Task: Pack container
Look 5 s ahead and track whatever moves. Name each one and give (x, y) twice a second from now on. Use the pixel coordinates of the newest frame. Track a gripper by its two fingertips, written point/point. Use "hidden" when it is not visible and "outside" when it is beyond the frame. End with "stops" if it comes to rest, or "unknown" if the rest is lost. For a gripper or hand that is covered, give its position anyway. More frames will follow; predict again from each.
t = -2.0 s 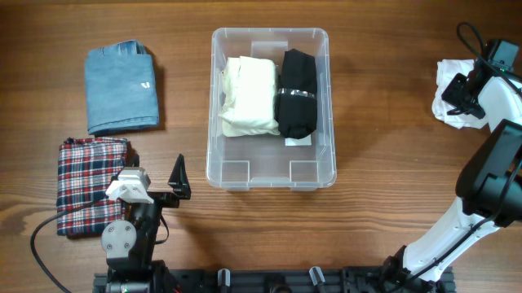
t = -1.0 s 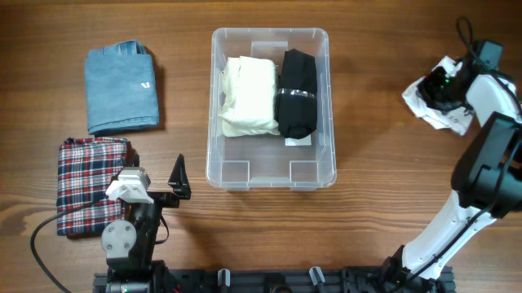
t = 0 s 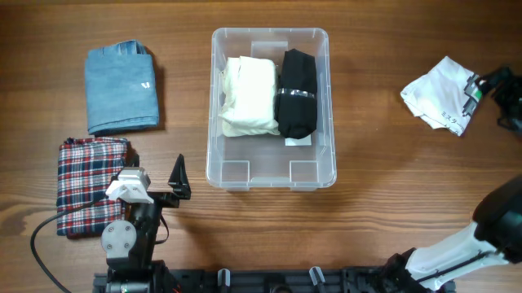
white printed t-shirt: (442, 95) (442, 95) (442, 95) (441, 94) (438, 91) (435, 89) (431, 87) (422, 82) (449, 45) (336, 31) (246, 54)
robot's right gripper: (479, 82)/(506, 108) (473, 95)/(497, 119) (460, 98)/(480, 121) (458, 99)/(477, 122) (451, 91)/(470, 111) (445, 87)/(463, 106) (448, 102)/(449, 104) (434, 93)/(434, 94) (474, 36)/(474, 37) (351, 22)/(352, 22) (256, 53)/(256, 53)

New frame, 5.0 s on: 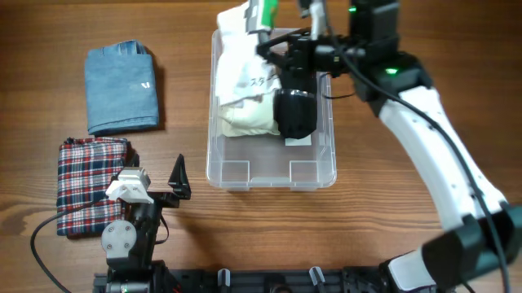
white printed t-shirt: (246, 54) (248, 68) (249, 82) (255, 84) stops
robot's right gripper: (256, 53)/(256, 53) (245, 65)/(246, 65) (252, 74)/(258, 75) (268, 73)/(299, 75) (278, 66)/(279, 65) (274, 89)/(274, 89) (266, 92)/(267, 92) (251, 73)/(252, 72) (242, 86)/(242, 86) (243, 69)/(247, 68) (350, 24)/(388, 37)

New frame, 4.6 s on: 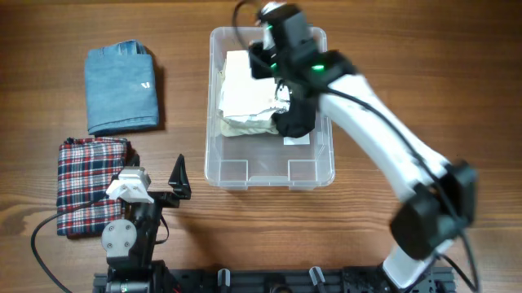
folded blue jeans: (122, 88) (122, 88) (122, 88) (122, 88) (122, 88) (122, 88) (122, 88) (122, 88) (122, 88) (129, 85) (137, 84)
robot's left gripper: (141, 155)/(182, 156) (141, 155)/(182, 156) (141, 155)/(182, 156) (139, 147)/(181, 150) (108, 95)/(154, 88) (25, 30)/(68, 17) (62, 81)/(82, 63) (76, 102)/(95, 82) (91, 100)/(108, 82) (107, 94)/(125, 78) (118, 93)/(119, 92)
robot's right gripper: (253, 51)/(261, 51) (377, 21)/(415, 40) (441, 44)/(469, 74) stops

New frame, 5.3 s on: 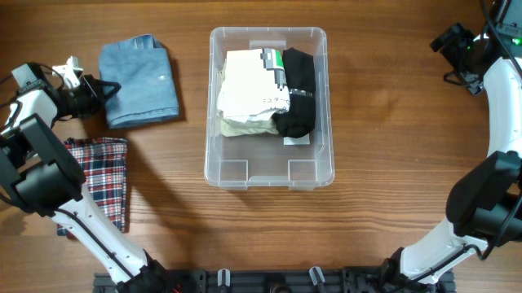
folded blue jeans: (139, 82) (147, 49) (199, 51) (266, 90) (289, 111) (296, 122) (293, 128) (293, 127) (281, 92) (272, 58) (270, 49)
robot's left gripper: (119, 88)/(120, 87) (79, 33)/(80, 32) (184, 47)/(185, 46) (269, 91)/(272, 90) (278, 102)/(281, 101) (286, 116)/(289, 115) (276, 125)/(279, 124) (278, 121)/(281, 120) (274, 90)/(277, 90) (259, 56)/(262, 55) (248, 49)/(260, 45)

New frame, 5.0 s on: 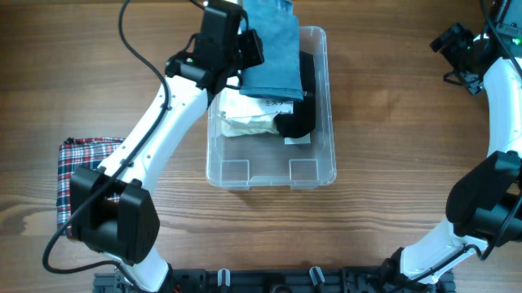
folded blue jeans: (270, 49) (256, 52) stops
folded red plaid cloth: (93, 186) (93, 186) (93, 186) (93, 186) (93, 186) (86, 163) (104, 146) (121, 130) (128, 123) (128, 123) (135, 121)
robot's left gripper: (248, 49)/(260, 45) (198, 47)/(236, 38) (71, 127)/(109, 95) (92, 159)/(92, 159) (92, 193)/(92, 193) (94, 170)/(94, 170) (145, 127)/(145, 126) (108, 117)/(133, 97) (87, 135)/(111, 115) (100, 141)/(119, 122) (113, 132)/(124, 116)

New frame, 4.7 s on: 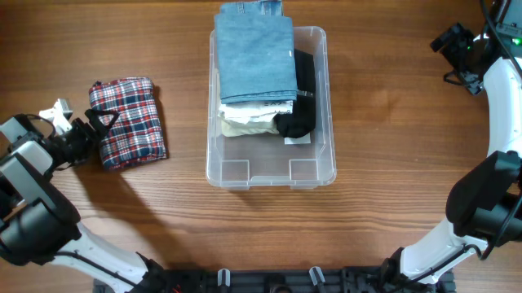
folded red plaid cloth: (128, 123) (139, 119) (158, 111) (211, 83) (248, 70) (259, 80) (250, 72) (256, 77) (256, 73) (258, 69) (261, 64)
robot's left gripper: (106, 134)/(121, 116) (128, 129)/(135, 119) (130, 115)/(131, 114) (139, 60)/(140, 61) (248, 85)/(248, 86) (247, 84)/(249, 83) (234, 76)/(235, 72) (255, 87)/(256, 84) (255, 81)/(255, 78) (255, 100)/(264, 61) (269, 77)/(308, 58)

